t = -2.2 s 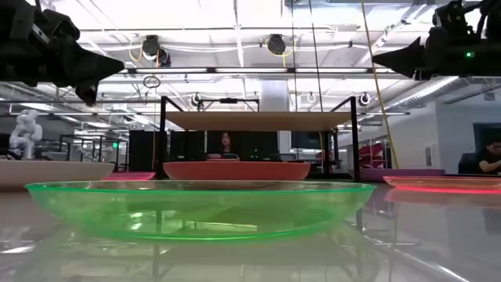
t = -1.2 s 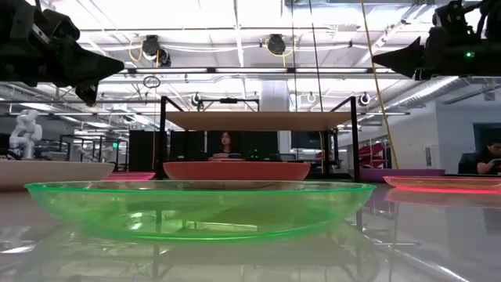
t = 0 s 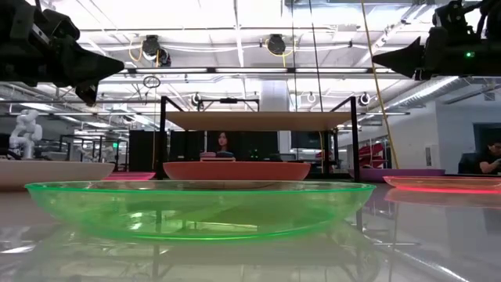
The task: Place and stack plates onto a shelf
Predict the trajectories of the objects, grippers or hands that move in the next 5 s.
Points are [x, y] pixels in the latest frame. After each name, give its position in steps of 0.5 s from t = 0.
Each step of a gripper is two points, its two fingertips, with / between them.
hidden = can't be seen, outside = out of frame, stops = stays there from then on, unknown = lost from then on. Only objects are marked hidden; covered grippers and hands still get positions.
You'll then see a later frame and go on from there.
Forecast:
robot's right gripper: [372, 68]/[372, 68] [372, 68]/[372, 68] [372, 68]/[372, 68] [372, 68]/[372, 68] [372, 68]/[372, 68] [372, 68]/[372, 68] [372, 68]/[372, 68] [372, 68]/[372, 68] [372, 67]/[372, 68] [378, 15]/[377, 17] [364, 36]/[364, 36]

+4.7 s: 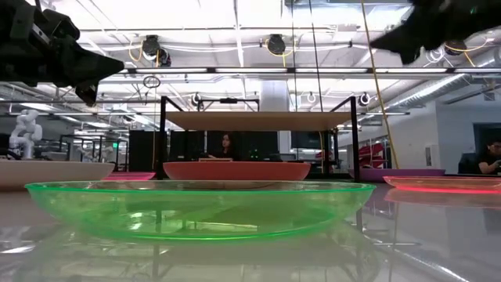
translucent orange plate: [448, 184] [448, 184] [448, 184] [448, 184] [448, 184] [429, 184] [380, 144] [305, 47] [267, 54] [233, 87] [226, 101]
robot's right gripper: [370, 42]/[370, 43] [373, 36]/[373, 36] [398, 58]/[397, 58] [425, 136]/[414, 138] [432, 170]/[420, 169] [435, 180]/[427, 178] [429, 160]/[429, 160] outside [270, 18]/[270, 18] [219, 71]/[219, 71] [215, 88]/[215, 88]

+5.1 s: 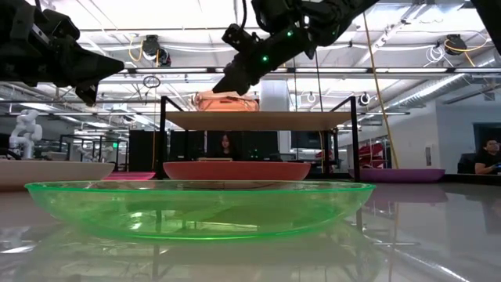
translucent pink plate: [124, 176] [124, 176] [124, 176] [124, 176] [124, 176] [124, 176] [124, 176] [124, 176] [124, 176] [124, 176] [111, 169]
beige plate: [41, 175] [41, 175] [41, 175] [41, 175] [41, 175] [41, 175] [41, 175] [41, 175] [41, 175] [48, 167] [47, 172]
robot's left gripper: [123, 67]/[123, 66] [123, 67]/[123, 66] [123, 66]/[123, 66] [124, 55]/[123, 54] [120, 13]/[120, 13] [124, 96]/[124, 96] [111, 124]/[112, 129] [109, 146]/[112, 151] [109, 171]/[111, 178] [108, 174]/[111, 180] [105, 177]/[105, 177]
robot's right gripper: [215, 88]/[215, 88] [218, 59]/[222, 59] outside outside outside outside outside outside outside stops

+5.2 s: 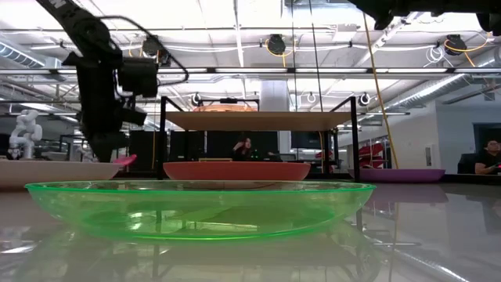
translucent pink plate: [106, 166] [120, 92] [190, 75] [230, 71] [225, 83] [225, 83] [229, 89] [224, 98] [225, 106] stops
robot's left gripper: [108, 163]/[108, 164] [134, 85]/[134, 86] [220, 38]/[220, 38] [227, 77]/[227, 77] [224, 79]/[224, 79] [225, 79]/[225, 80] [223, 85]/[223, 85] [214, 93]/[215, 94] [217, 91]/[218, 92] [214, 46]/[215, 47] [174, 2]/outside

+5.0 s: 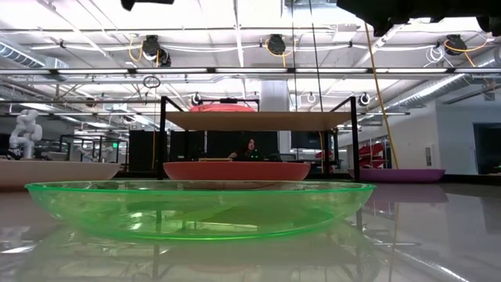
translucent green plate: [200, 208] [200, 208] [200, 208] [200, 208] [200, 209] [198, 209] [197, 209] [178, 212] [156, 213] [132, 213] [110, 212]
robot's left gripper: [174, 2]/outside outside stops
robot's right gripper: outside outside outside [330, 59]/[312, 62] [377, 174]/[342, 157] [360, 166]/[330, 147] [353, 156]/[324, 137] [328, 178]/[298, 154] [347, 195]/[314, 167] [343, 195]/[311, 166] [312, 235]/[282, 204]

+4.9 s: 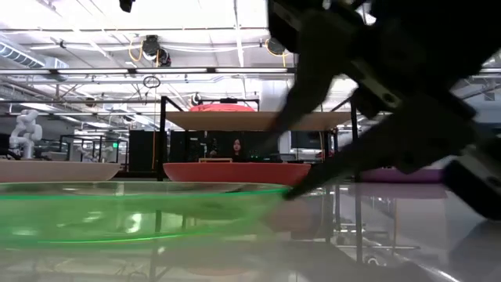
translucent green plate: [111, 212] [104, 211] [97, 210] [102, 207] [102, 207] [102, 207] [102, 208] [213, 220] [352, 235] [352, 235] [407, 90]
coral red plate: [236, 175] [236, 175] [236, 175] [236, 175] [236, 175] [239, 172] [242, 168] [247, 171] [253, 176] stops
robot's right gripper: [313, 232]/[283, 200] [314, 238]/[298, 222] [313, 238]/[312, 236] [258, 61]/[257, 61] [254, 101]/[244, 124] [238, 129]/[235, 156] [230, 163]/[231, 184] [239, 174]/[238, 176] [229, 56]/[229, 56] [399, 26]/[369, 26] [463, 170]/[380, 125]

